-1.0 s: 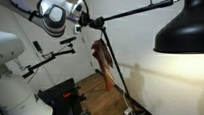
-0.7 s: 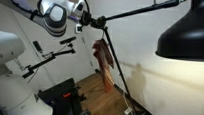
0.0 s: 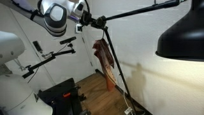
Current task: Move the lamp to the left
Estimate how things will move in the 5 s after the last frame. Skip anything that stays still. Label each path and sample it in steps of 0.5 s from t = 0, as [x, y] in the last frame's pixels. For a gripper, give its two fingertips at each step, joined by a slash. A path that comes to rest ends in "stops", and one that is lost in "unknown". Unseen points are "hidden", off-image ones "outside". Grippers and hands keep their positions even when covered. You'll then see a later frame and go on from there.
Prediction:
black floor lamp: [152, 42] [156, 48] [160, 54] [160, 64] [153, 70] [156, 66] [159, 53] [156, 45] [156, 43] [158, 44] [163, 47]
red-brown patterned cloth: [105, 62] [110, 62] [118, 61] [122, 60] [126, 58] [123, 58] [119, 58] [118, 59] [118, 60] [120, 59] [123, 57]
gripper: [108, 29]/[106, 29] [116, 28]/[114, 28] [125, 27]/[124, 27] [129, 26]/[127, 26] [131, 26]/[131, 26] [128, 26]/[127, 26] [126, 25]/[125, 26] [126, 25]/[124, 26] [125, 26]/[121, 28] [125, 32]/[115, 36] [116, 39]/[109, 44]

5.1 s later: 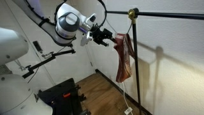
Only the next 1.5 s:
gripper: [114, 41]/[107, 45] [109, 40]/[103, 44] [103, 23]/[99, 27] [97, 2]/[95, 6]

